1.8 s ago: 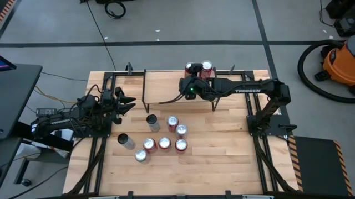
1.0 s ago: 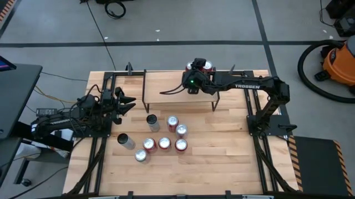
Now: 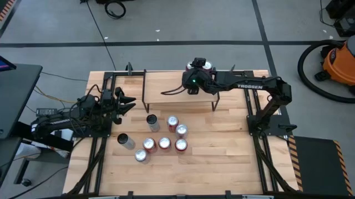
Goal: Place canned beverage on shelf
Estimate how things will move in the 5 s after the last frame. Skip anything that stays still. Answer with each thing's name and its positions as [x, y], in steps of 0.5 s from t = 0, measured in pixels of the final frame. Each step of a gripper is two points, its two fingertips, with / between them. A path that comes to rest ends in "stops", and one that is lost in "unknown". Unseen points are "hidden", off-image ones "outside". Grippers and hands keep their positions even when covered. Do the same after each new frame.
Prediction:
robot's left gripper: [136, 99]/[136, 104] [136, 99]/[136, 104] [136, 99]/[136, 104] [136, 99]/[136, 104] [136, 99]/[136, 104] [136, 101]/[135, 106] [138, 110]/[136, 117] [152, 105]/[153, 111] [151, 112]/[153, 121] [151, 113]/[154, 124] [153, 114]/[156, 126]
robot's right gripper: [188, 77]/[191, 64] [200, 80]/[203, 66] [207, 82]/[209, 70] [208, 78]/[210, 66] [200, 82]/[204, 70] [186, 107]/[190, 93] [193, 123]/[196, 109] [200, 115]/[205, 101] [200, 108]/[207, 95] stops

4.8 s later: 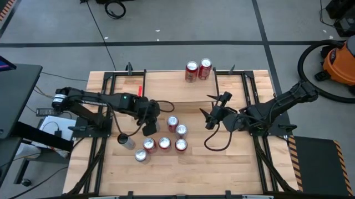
clear bottle with black cap: [153, 123] [154, 123] [156, 121] [159, 111] [163, 96] [168, 83] [169, 78] stops
robot's left gripper: [153, 114]/[156, 126] [152, 115]/[155, 126] [154, 115]/[156, 124] [155, 102]/[157, 112] [158, 84]/[160, 94] [165, 72]/[167, 81] [166, 69]/[167, 78] [166, 67]/[168, 77] [167, 65]/[170, 77] [169, 59]/[171, 73] [156, 68]/[159, 82]

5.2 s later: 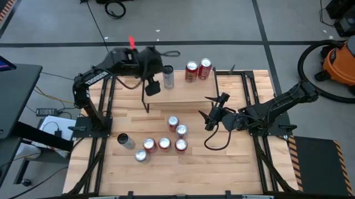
robot's left gripper: [156, 71]/[160, 85] [148, 76]/[156, 86] [156, 73]/[164, 83] [158, 72]/[165, 82] [160, 73]/[164, 80] [158, 69]/[163, 76] [159, 63]/[164, 69] [158, 62]/[162, 68] [161, 74]/[164, 81] [163, 72]/[167, 78] [164, 68]/[167, 74]

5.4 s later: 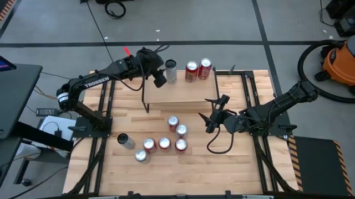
robot's left gripper: [161, 65]/[165, 70] [161, 61]/[165, 66] [162, 65]/[166, 70] [165, 67]/[168, 72] [167, 68]/[170, 73] [165, 69]/[168, 74] [161, 93]/[162, 99] [161, 102]/[162, 109] [136, 130]/[140, 137] [125, 135]/[131, 146] [121, 133]/[126, 144]
robot's right gripper: [199, 113]/[205, 99] [199, 113]/[205, 99] [199, 113]/[205, 99] [199, 113]/[205, 99] [199, 113]/[205, 99] [199, 113]/[205, 99] [196, 121]/[200, 106] [195, 120]/[199, 106] [196, 121]/[200, 107] [196, 125]/[200, 110] [196, 125]/[200, 110]

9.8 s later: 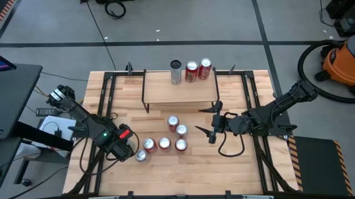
clear bottle with black cap: [126, 142] [134, 133] [142, 124] [154, 112] [167, 93] [175, 84] [177, 83] [177, 84] stops
robot's left gripper: [121, 136]/[129, 147] [124, 135]/[129, 144] [133, 119]/[137, 129] [154, 104]/[156, 114] [165, 84]/[167, 94] [170, 72]/[172, 82] [173, 78]/[174, 88] [173, 76]/[174, 87] [174, 79]/[175, 89] [175, 78]/[176, 91] [171, 77]/[172, 91]
robot's right gripper: [195, 126]/[198, 111] [195, 126]/[198, 111] [195, 124]/[198, 109] [195, 122]/[199, 107] [196, 120]/[200, 106] stops

